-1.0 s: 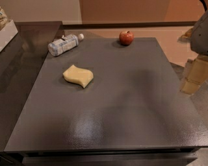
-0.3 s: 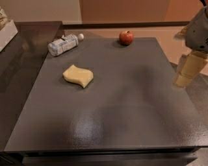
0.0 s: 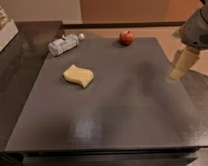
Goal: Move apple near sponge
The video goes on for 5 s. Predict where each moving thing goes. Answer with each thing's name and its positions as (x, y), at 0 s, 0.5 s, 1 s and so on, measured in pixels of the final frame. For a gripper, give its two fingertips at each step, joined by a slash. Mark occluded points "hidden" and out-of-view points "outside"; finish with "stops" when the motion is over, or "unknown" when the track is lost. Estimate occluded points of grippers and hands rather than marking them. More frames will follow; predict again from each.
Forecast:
robot gripper: (170, 80)/(173, 36) (159, 69)/(168, 32) (149, 58)/(163, 29) (139, 55)/(154, 29) (129, 51)/(145, 30) (123, 47)/(137, 30) (120, 44)/(131, 31) (118, 43)/(127, 32) (118, 42)/(125, 33) (122, 41)/(125, 34) (123, 40)/(125, 33)

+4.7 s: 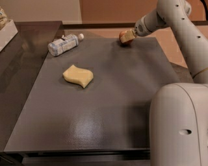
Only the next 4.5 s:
red apple: (126, 38) (126, 36) (122, 38) (113, 43) (103, 48) (100, 52) (96, 56) (94, 59) stops
robot gripper: (122, 40)/(125, 34) (123, 39)/(125, 33) (119, 42)/(121, 34) (111, 48)/(114, 38) (102, 54)/(104, 44) (99, 58)/(101, 47) (96, 62)/(98, 51) (94, 65)/(96, 54) (93, 66)/(95, 55) (94, 70)/(99, 52)

